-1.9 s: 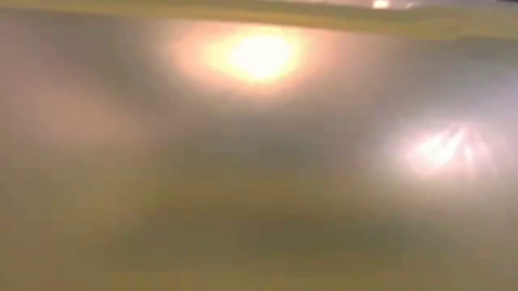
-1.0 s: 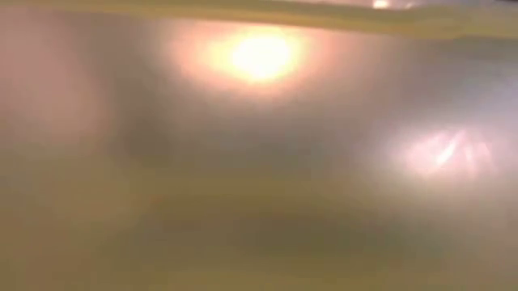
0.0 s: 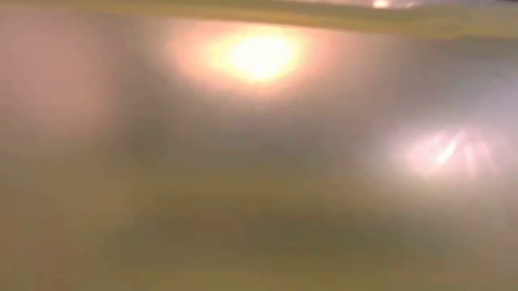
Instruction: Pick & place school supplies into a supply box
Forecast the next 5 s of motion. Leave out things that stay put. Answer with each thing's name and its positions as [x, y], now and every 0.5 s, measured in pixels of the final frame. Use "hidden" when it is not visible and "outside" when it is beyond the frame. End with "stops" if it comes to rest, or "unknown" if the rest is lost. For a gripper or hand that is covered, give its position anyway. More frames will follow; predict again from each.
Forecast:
dark school supply item: hidden hidden hidden hidden hidden [228, 200] [218, 206] [228, 240] stops

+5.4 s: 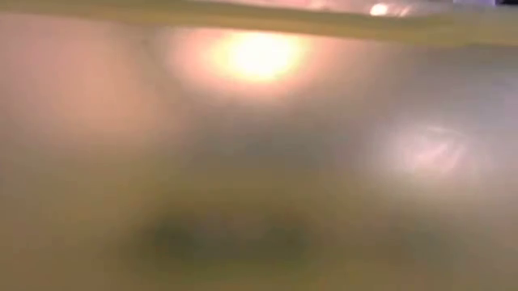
orange school supply item: hidden hidden hidden hidden hidden hidden hidden hidden [203, 172] [220, 196] [239, 208]

